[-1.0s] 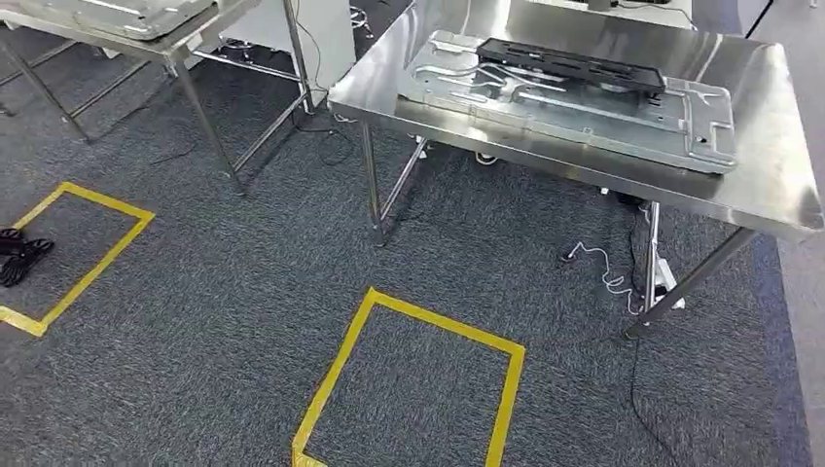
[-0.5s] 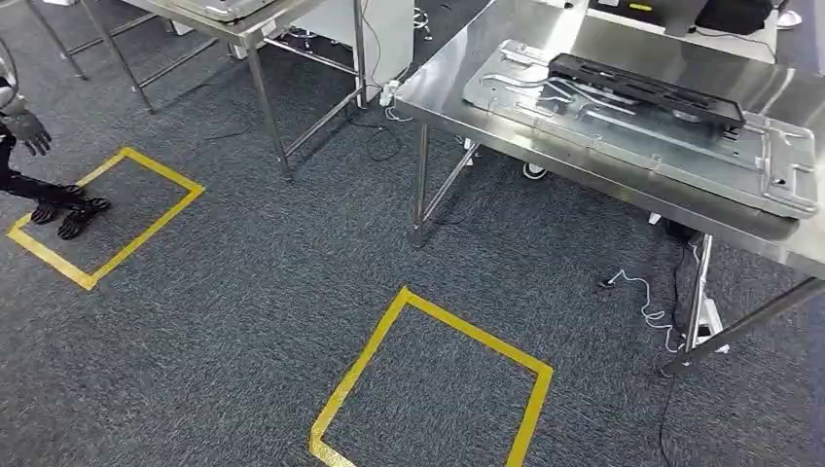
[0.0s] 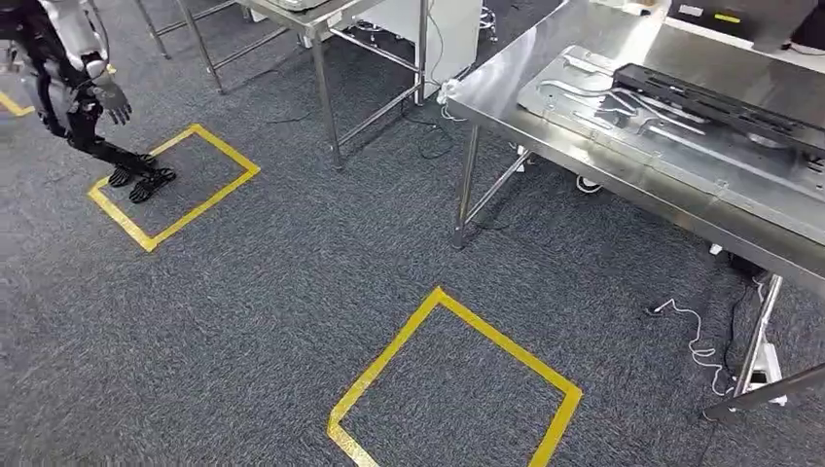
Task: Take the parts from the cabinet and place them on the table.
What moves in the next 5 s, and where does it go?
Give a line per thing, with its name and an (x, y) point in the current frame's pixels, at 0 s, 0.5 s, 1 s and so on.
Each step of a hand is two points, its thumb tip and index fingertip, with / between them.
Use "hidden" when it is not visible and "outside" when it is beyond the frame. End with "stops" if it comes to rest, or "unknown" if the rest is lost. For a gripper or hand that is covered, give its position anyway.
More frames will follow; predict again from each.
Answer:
handheld controller with white strap: hidden hidden hidden hidden hidden (62, 132) (115, 139) (184, 134) (252, 113) (340, 95) (394, 77)
grey five-fingered robot hand: (129, 108)/(128, 121) (211, 80)/(209, 92) (287, 68)/(283, 80) (359, 66)/(354, 77) (431, 67)/(425, 77) (503, 67)/(495, 77) (581, 77)/(572, 88) (660, 99)/(649, 110) (748, 127)/(732, 139) outside outside
human hand: outside outside outside outside outside (64, 125)/(79, 141) (124, 133)/(132, 149) (197, 128)/(198, 144) (262, 108)/(263, 123) (351, 91)/(350, 104) (407, 77)/(404, 89)

